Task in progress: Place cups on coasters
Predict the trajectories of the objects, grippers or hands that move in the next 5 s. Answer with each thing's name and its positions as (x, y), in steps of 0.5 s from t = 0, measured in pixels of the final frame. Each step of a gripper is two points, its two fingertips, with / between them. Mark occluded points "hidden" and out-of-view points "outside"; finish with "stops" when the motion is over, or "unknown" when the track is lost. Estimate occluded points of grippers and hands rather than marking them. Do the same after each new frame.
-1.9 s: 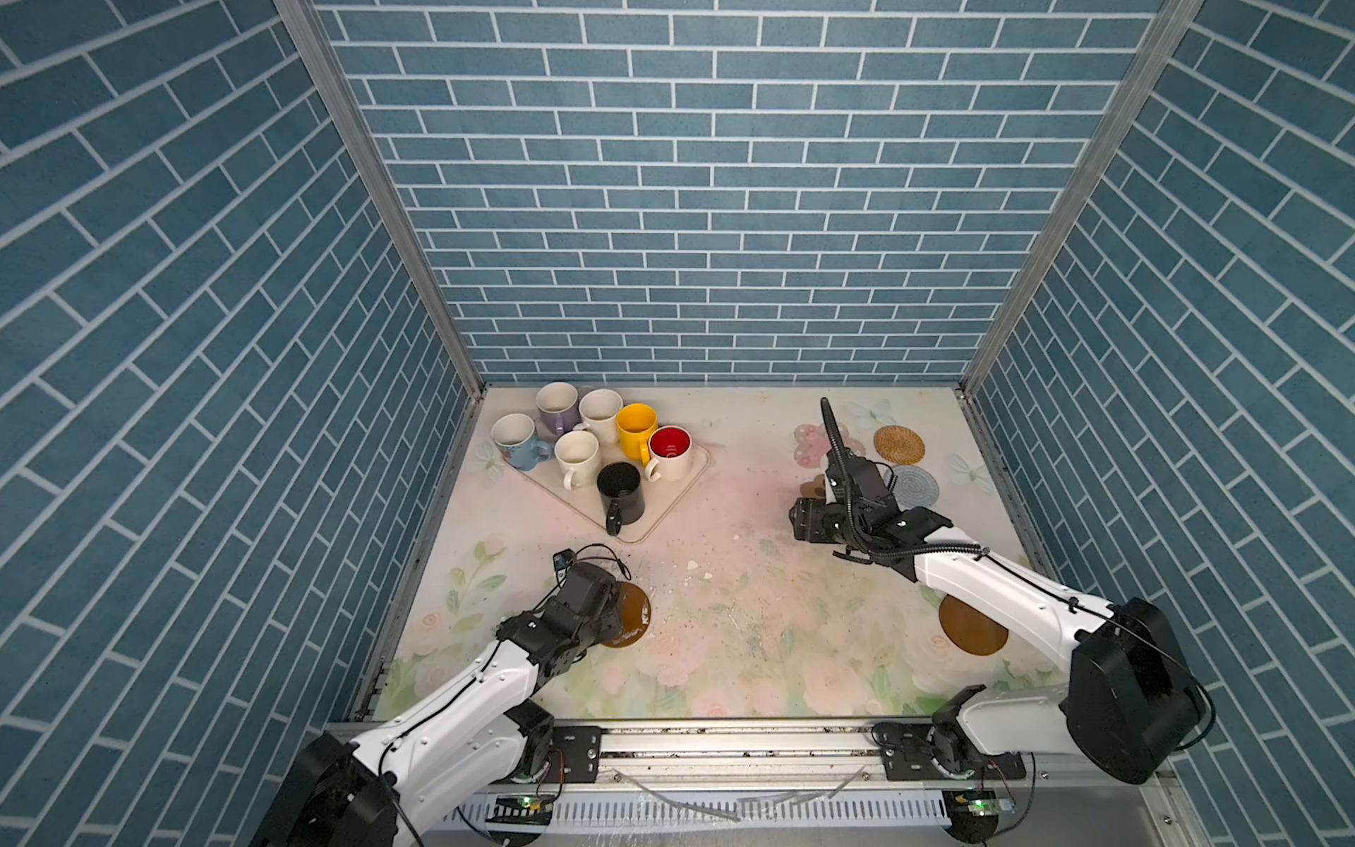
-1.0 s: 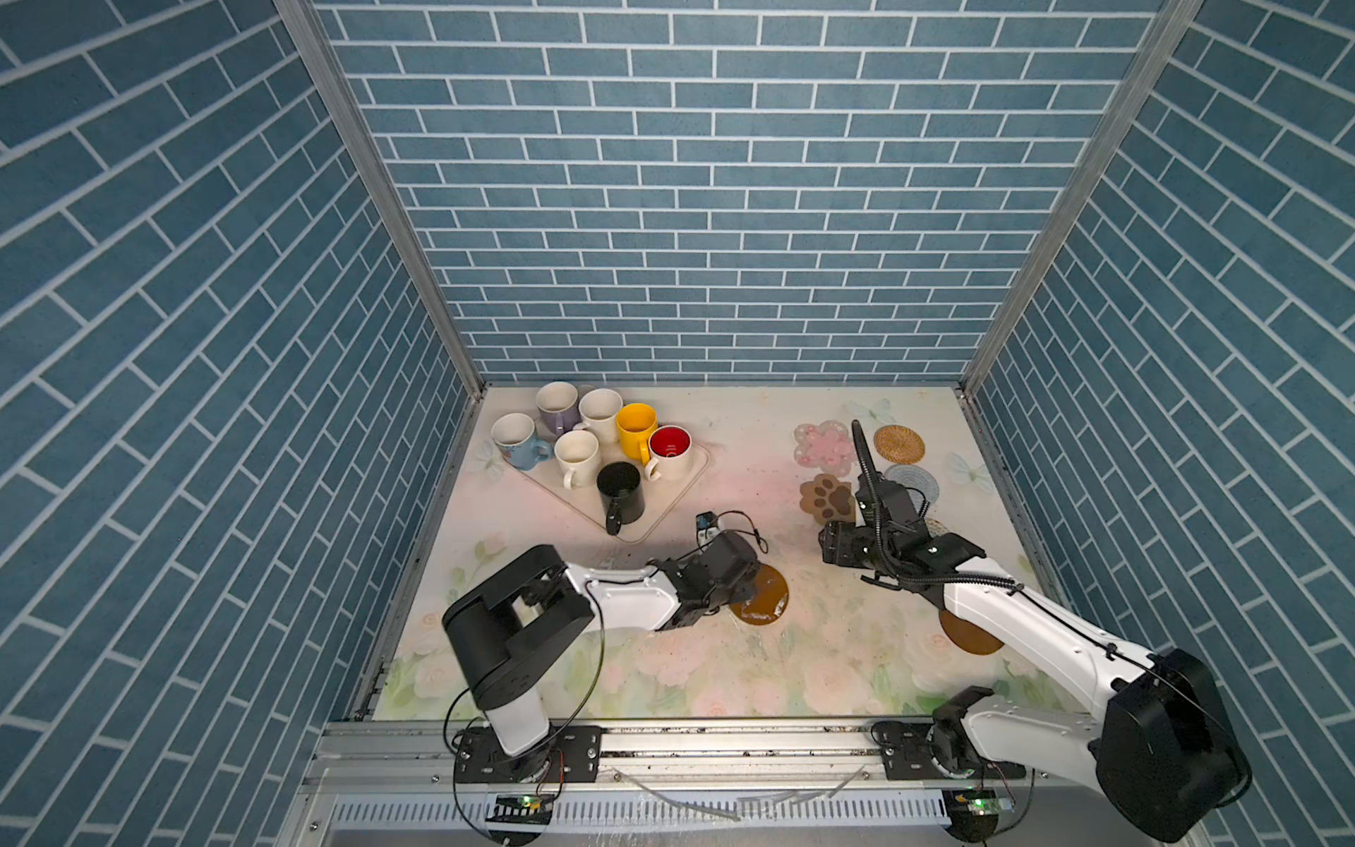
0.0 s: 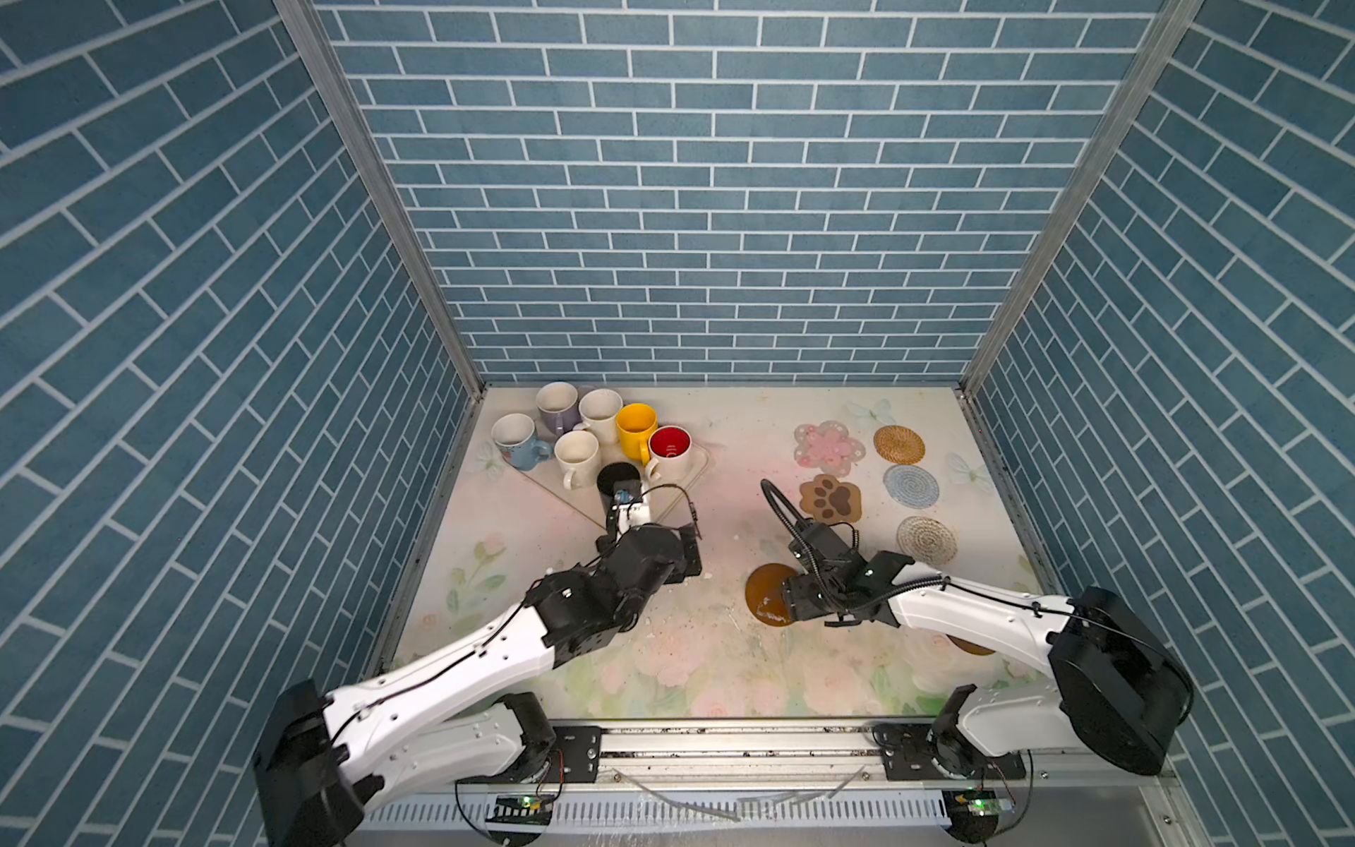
scuffed brown round coaster: (777, 595) (777, 595) hidden hidden hidden hidden (834, 559) stops
robot's left gripper: (639, 533)/(695, 528) (565, 567)/(624, 556) (563, 572)/(621, 562) (571, 576)/(628, 566) (584, 573)/(640, 565) (597, 558)/(653, 549) (605, 548)/(662, 546) (636, 542)/(690, 545) (654, 539)/(706, 544) stops
robot's right gripper: (785, 598)/(821, 590) (751, 600)/(786, 584) (745, 613)/(779, 596) (756, 604)/(788, 590) (794, 583)/(826, 575) (806, 561)/(837, 557) (808, 553)/(845, 550) (870, 550)/(911, 562) (965, 581)/(996, 618) (996, 606)/(1022, 649) (997, 608)/(1021, 652)

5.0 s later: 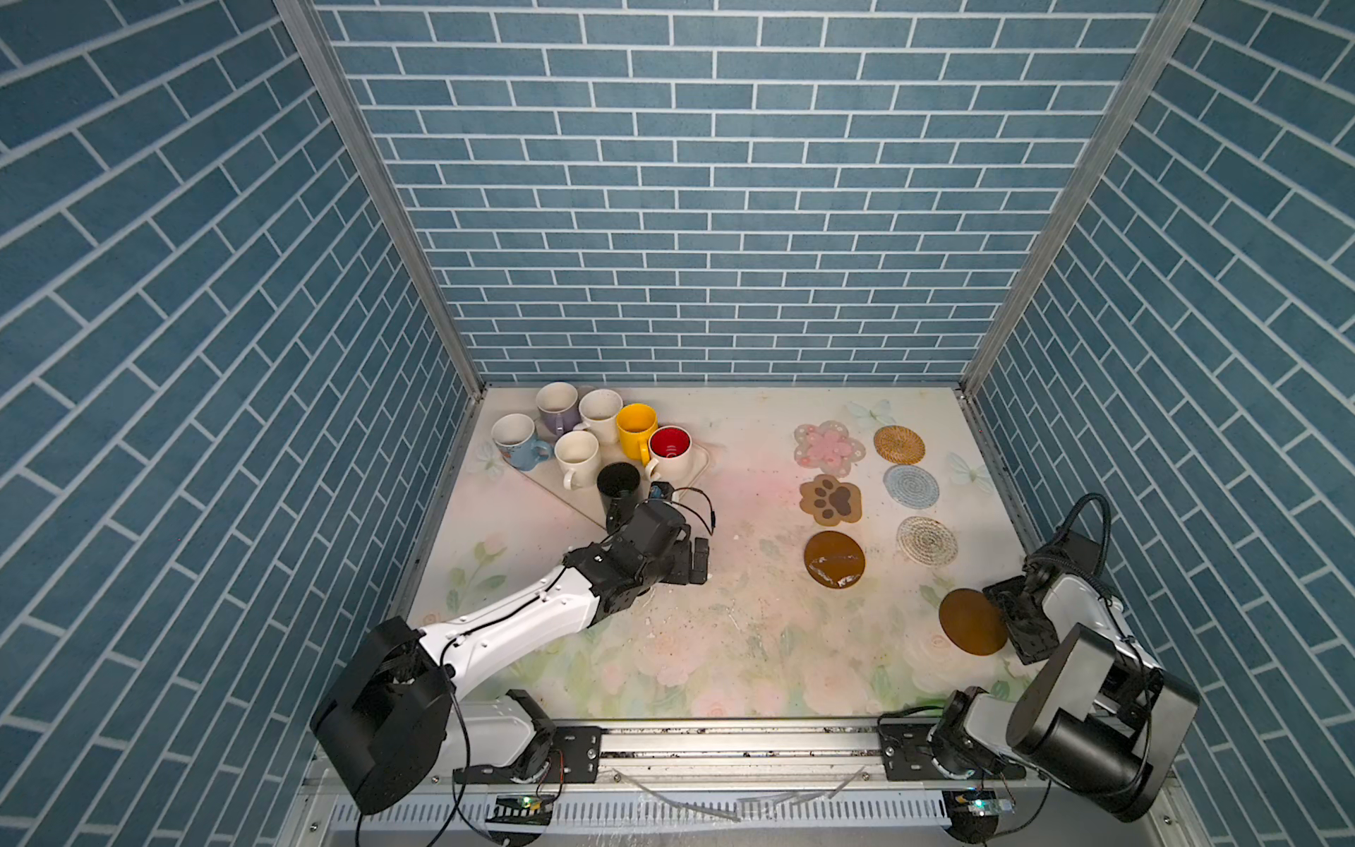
plain brown round coaster: (972, 623) (972, 623) (972, 623) (948, 612) (947, 610) (935, 603) (926, 600) (925, 599) (925, 599) (920, 601) (906, 607)
robot's right gripper: (997, 608)/(1021, 652) (1005, 606)/(1028, 650) (996, 598)/(1018, 641) (962, 581)/(988, 621) (955, 587)/(983, 623) (937, 582)/(969, 614) (924, 587)/(961, 615) (943, 570)/(977, 598) (935, 559)/(962, 581) (919, 563)/(943, 581) (902, 572)/(926, 587)

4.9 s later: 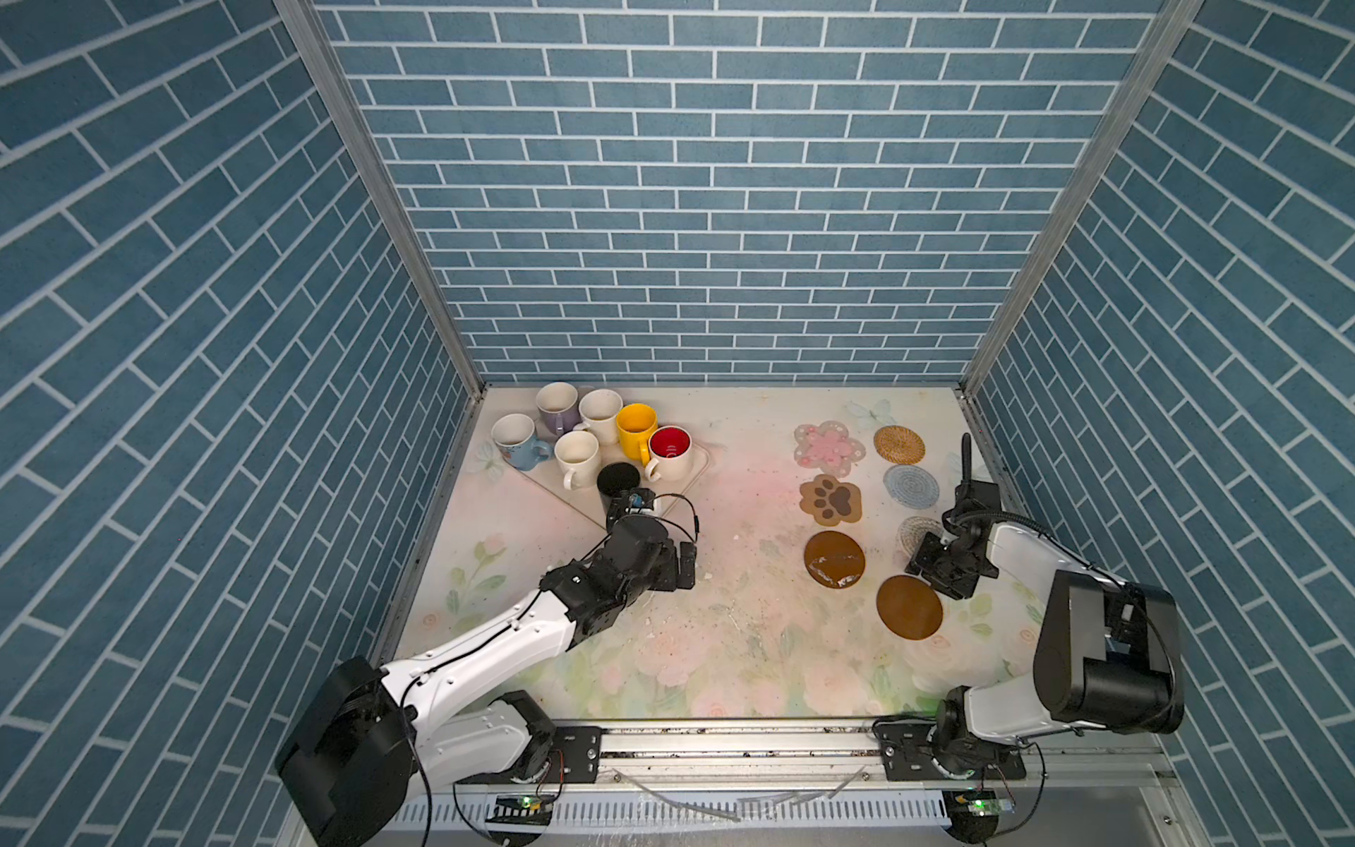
plain brown round coaster: (908, 606) (898, 611) (887, 616) (887, 616) (878, 618) (860, 621) (848, 624) stops
robot's left gripper: (643, 548)/(695, 551) (642, 550)/(694, 553) (642, 550)/(694, 553) (642, 551)/(693, 555) (640, 551)/(692, 554) (639, 552)/(691, 555) (639, 552)/(692, 555) (637, 550)/(690, 554) (614, 512)/(672, 516) (587, 512)/(622, 510) (562, 533)/(617, 523)
robot's right gripper: (906, 570)/(930, 586) (889, 574)/(912, 587) (879, 563)/(905, 581) (898, 578)/(931, 603) (884, 590)/(909, 609) (865, 597)/(890, 612) (847, 601)/(873, 613) (850, 571)/(881, 584) (840, 508)/(873, 516) (795, 491)/(821, 492) (747, 457)/(765, 458)

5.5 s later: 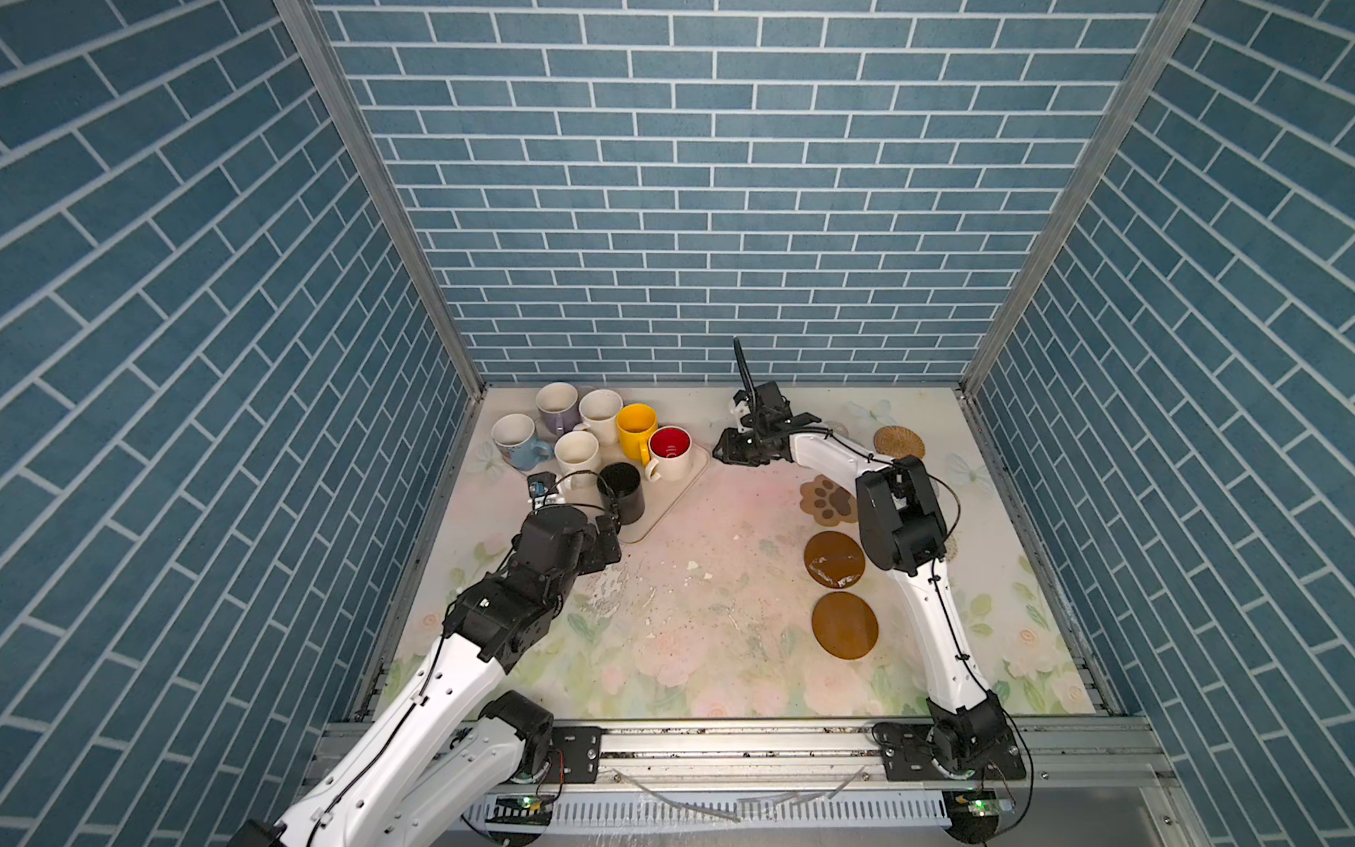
beige tray: (608, 466) (608, 466) (608, 466) (610, 467) (623, 475) (640, 489) (658, 506) (674, 521) (680, 527) stops
white mug with red interior: (669, 451) (669, 451) (669, 451) (670, 455) (679, 471) (692, 495) (709, 519) (725, 541) (730, 548) (736, 554) (739, 557)
yellow mug: (635, 432) (635, 432) (635, 432) (638, 433) (653, 443) (672, 462) (691, 483) (709, 501) (716, 508) stops
black mug: (620, 493) (620, 493) (620, 493) (619, 496) (620, 504) (627, 520) (637, 539) (650, 558) (656, 565) stops
light blue mug: (517, 440) (517, 440) (517, 440) (521, 438) (537, 432) (561, 433) (582, 441) (600, 451) (607, 458) hidden hidden
lavender mug: (557, 407) (557, 407) (557, 407) (562, 407) (585, 407) (613, 413) (636, 425) (656, 437) (663, 443) stops
speckled white mug: (601, 413) (601, 413) (601, 413) (605, 414) (622, 420) (646, 432) (669, 449) (686, 464) (692, 470) stops
plain white mug: (578, 457) (578, 457) (578, 457) (579, 457) (588, 460) (604, 469) (622, 483) (638, 498) (644, 504) stops
robot's left gripper: (553, 531)/(609, 519) (553, 536)/(610, 525) (554, 535)/(610, 524) (551, 537)/(607, 526) (548, 536)/(605, 524) (545, 536)/(602, 524) (556, 530)/(611, 519) (565, 533)/(620, 522) (570, 534)/(625, 524) (579, 505)/(633, 497) (581, 504)/(634, 497)
robot's right gripper: (711, 454)/(724, 455) (699, 449)/(710, 450) (698, 454)/(702, 454) (701, 456)/(703, 456) (714, 477)/(716, 478) (727, 508)/(729, 509) (747, 539)/(750, 539) (763, 560)/(766, 560) (772, 569)/(774, 569) (770, 548)/(783, 547) (772, 540)/(796, 537)

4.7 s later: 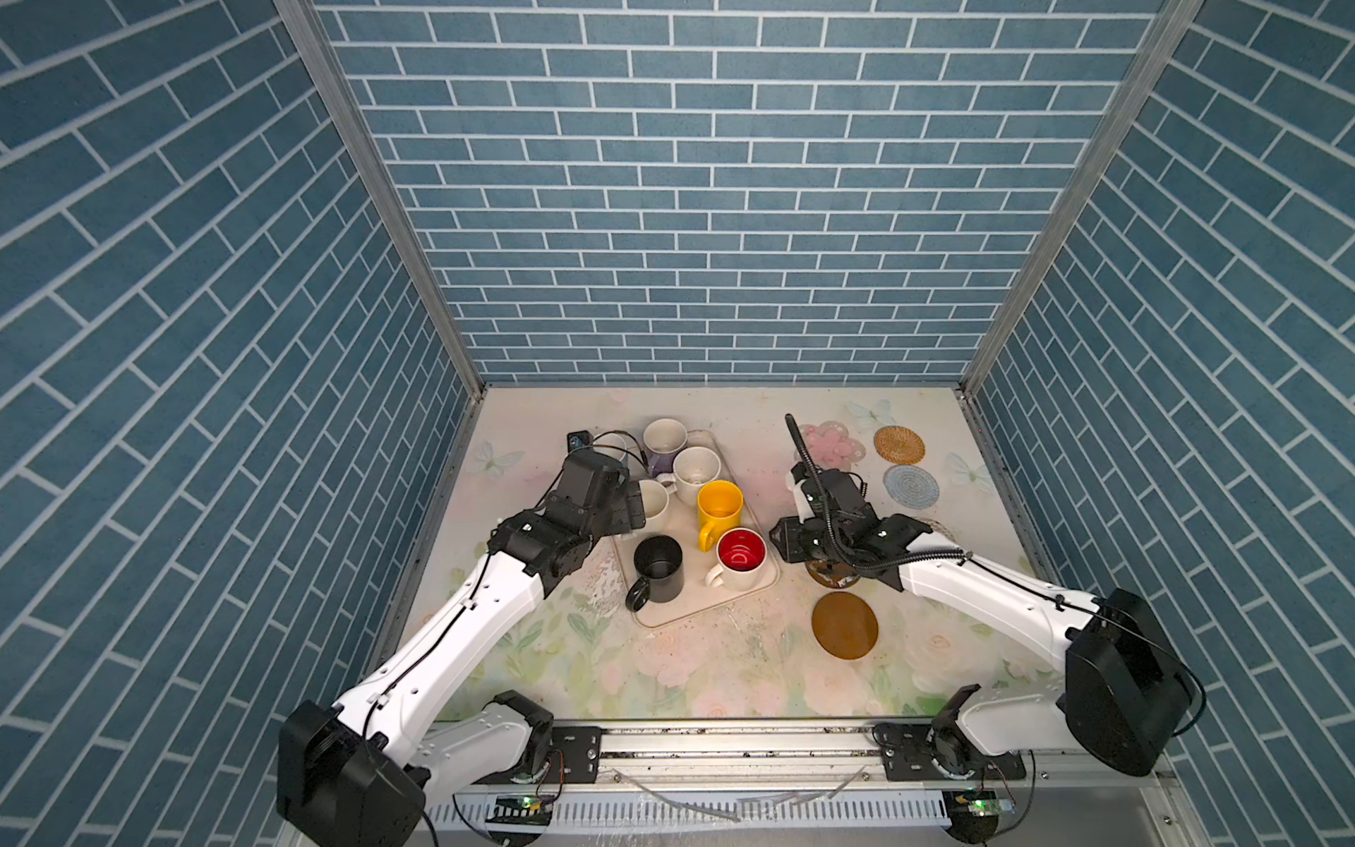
robot's left gripper: (580, 502)/(634, 494) (585, 513)/(625, 508) (656, 539)/(677, 543) (707, 557)/(712, 559) (710, 568)/(712, 568) (717, 573)/(718, 573) (730, 583)/(731, 584) (711, 566)/(730, 570) (655, 545)/(705, 554) (597, 544)/(659, 546) (564, 560)/(627, 553)
robot's right gripper: (770, 536)/(787, 534) (775, 537)/(800, 533) (782, 564)/(802, 562) (772, 573)/(785, 573) (764, 573)/(774, 574) (764, 578)/(773, 579) (760, 567)/(771, 567) (773, 568)/(790, 569) (766, 576)/(794, 572) (744, 580)/(774, 574) (732, 580)/(761, 575)

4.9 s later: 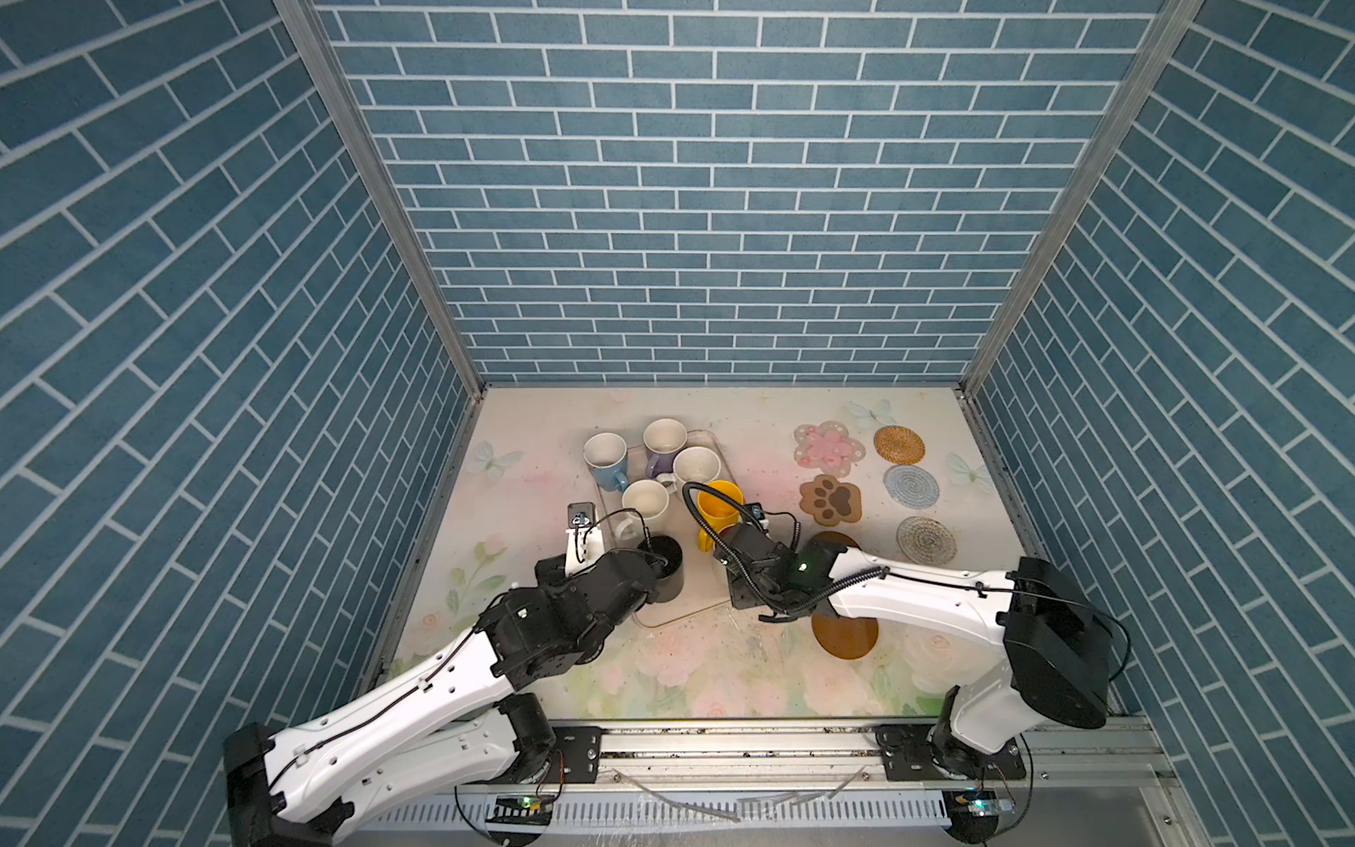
white mug with red interior: hidden hidden hidden hidden hidden (754, 527) (813, 504) (835, 490) (845, 449) (837, 421) (833, 423)
robot's left gripper: (568, 558)/(632, 552) (558, 569)/(621, 562) (558, 576)/(620, 570) (563, 576)/(625, 571) (566, 568)/(629, 565) (576, 549)/(640, 551) (617, 538)/(678, 549) (645, 502)/(702, 509) (666, 476)/(720, 482) (670, 460)/(721, 465) (671, 459)/(722, 465)
robot's right gripper: (733, 579)/(762, 574) (730, 579)/(760, 574) (734, 582)/(751, 579) (739, 587)/(749, 585) (742, 585)/(750, 584) (751, 566)/(760, 565) (808, 538)/(817, 538) (838, 526)/(846, 527) (836, 479)/(843, 480) (829, 446)/(836, 447) (827, 448)/(834, 449)

